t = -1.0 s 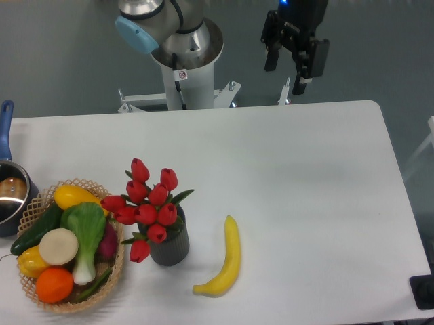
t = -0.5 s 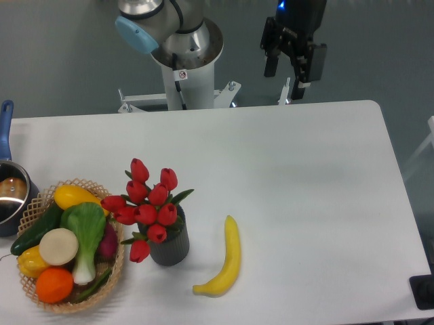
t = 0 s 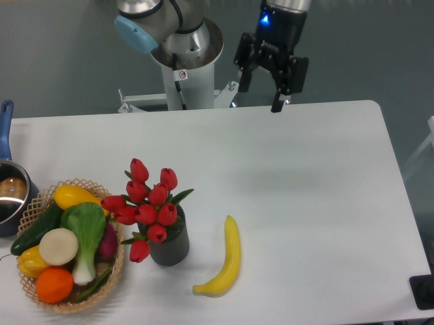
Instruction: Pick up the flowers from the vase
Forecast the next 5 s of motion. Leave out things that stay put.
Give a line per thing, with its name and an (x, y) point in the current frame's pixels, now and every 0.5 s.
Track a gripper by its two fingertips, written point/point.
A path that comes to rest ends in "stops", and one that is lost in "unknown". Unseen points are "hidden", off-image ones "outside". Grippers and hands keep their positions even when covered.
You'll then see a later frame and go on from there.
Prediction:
gripper: (272, 111)/(241, 93) (233, 131)/(199, 110) (207, 137)/(171, 110) (218, 155)/(183, 129) (214, 191)/(182, 161) (219, 208)/(188, 178) (199, 218)/(171, 186) (186, 222)/(160, 190) (175, 240)/(151, 206) (165, 241)/(143, 206) (155, 233)/(141, 210)

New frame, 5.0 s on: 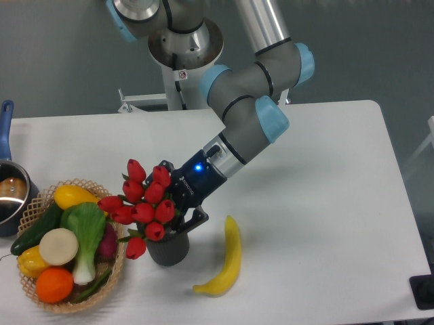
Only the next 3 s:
red tulip bouquet: (144, 209) (144, 206) (146, 189) (144, 161) (170, 137) (218, 119) (264, 107)
gripper: (155, 233)/(141, 210) (154, 229)/(144, 213) (155, 216)/(143, 200) (137, 190)/(124, 173) (167, 173)/(151, 155) (224, 155)/(203, 139) (269, 146)/(246, 131)

